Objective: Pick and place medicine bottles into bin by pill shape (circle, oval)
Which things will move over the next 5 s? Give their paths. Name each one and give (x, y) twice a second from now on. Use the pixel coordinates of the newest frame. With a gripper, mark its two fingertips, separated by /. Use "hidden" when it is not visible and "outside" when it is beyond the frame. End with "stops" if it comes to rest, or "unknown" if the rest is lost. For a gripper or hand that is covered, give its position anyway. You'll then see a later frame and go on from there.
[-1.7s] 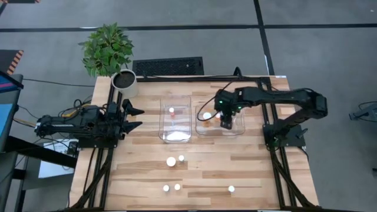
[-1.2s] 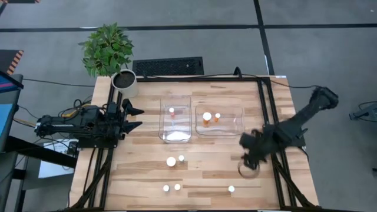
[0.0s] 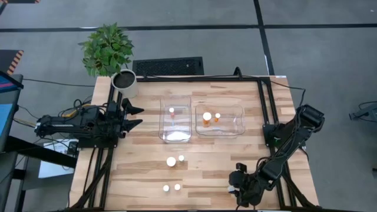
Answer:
robot's right gripper: (229, 193)/(229, 182) (230, 194)/(230, 183) (230, 193)/(230, 183) (229, 194)/(230, 183) (229, 195)/(229, 184) (229, 192)/(229, 185) (227, 188)/(227, 183) (213, 165)/(212, 159) (189, 122)/(189, 116) (181, 111)/(182, 106) (178, 112)/(179, 108)

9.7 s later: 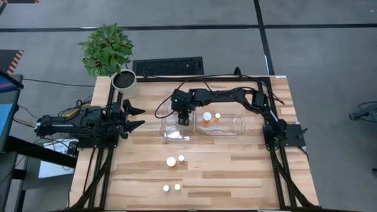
robot's right gripper: (179, 117)/(180, 110) (183, 114)/(184, 107) (201, 122)/(202, 113) (207, 147)/(208, 137) (187, 162)/(187, 153) (172, 167)/(170, 157) (175, 168)/(172, 155) (182, 165)/(180, 153) stops

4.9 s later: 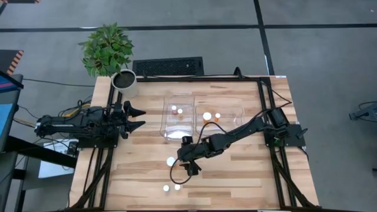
robot's right gripper: (180, 166)/(178, 153) (180, 162)/(179, 150) (180, 163)/(179, 150) (180, 163)/(179, 152) (180, 164)/(179, 154) (180, 164)/(179, 155) (180, 163)/(179, 155) (180, 161)/(179, 156) (182, 159)/(181, 154) (182, 129)/(182, 123) (172, 114)/(173, 109)

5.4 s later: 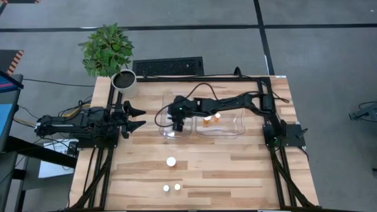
robot's right gripper: (168, 118)/(169, 113) (170, 119)/(170, 114) (170, 119)/(171, 114) (170, 119)/(170, 114) (170, 119)/(171, 113) (169, 117)/(170, 109) (205, 125)/(206, 115) (197, 172)/(196, 160) (180, 188)/(177, 177) (177, 193)/(173, 183) (178, 193)/(175, 183)

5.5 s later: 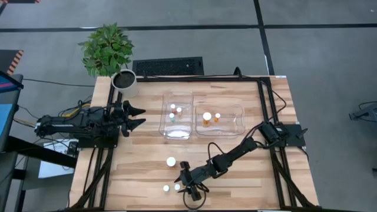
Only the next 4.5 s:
small white-capped bottle: (177, 187) (177, 187) (177, 185) (175, 161) (173, 137) (172, 118) (177, 120) (183, 122) (189, 131) (195, 160)
robot's right gripper: (177, 193)/(175, 183) (177, 191)/(174, 182) (176, 189)/(174, 184) (177, 175)/(175, 170) (174, 130)/(173, 125) (168, 120)/(167, 115) (169, 125)/(169, 121) (171, 123)/(171, 118) (191, 138)/(189, 132) (191, 163)/(190, 157)

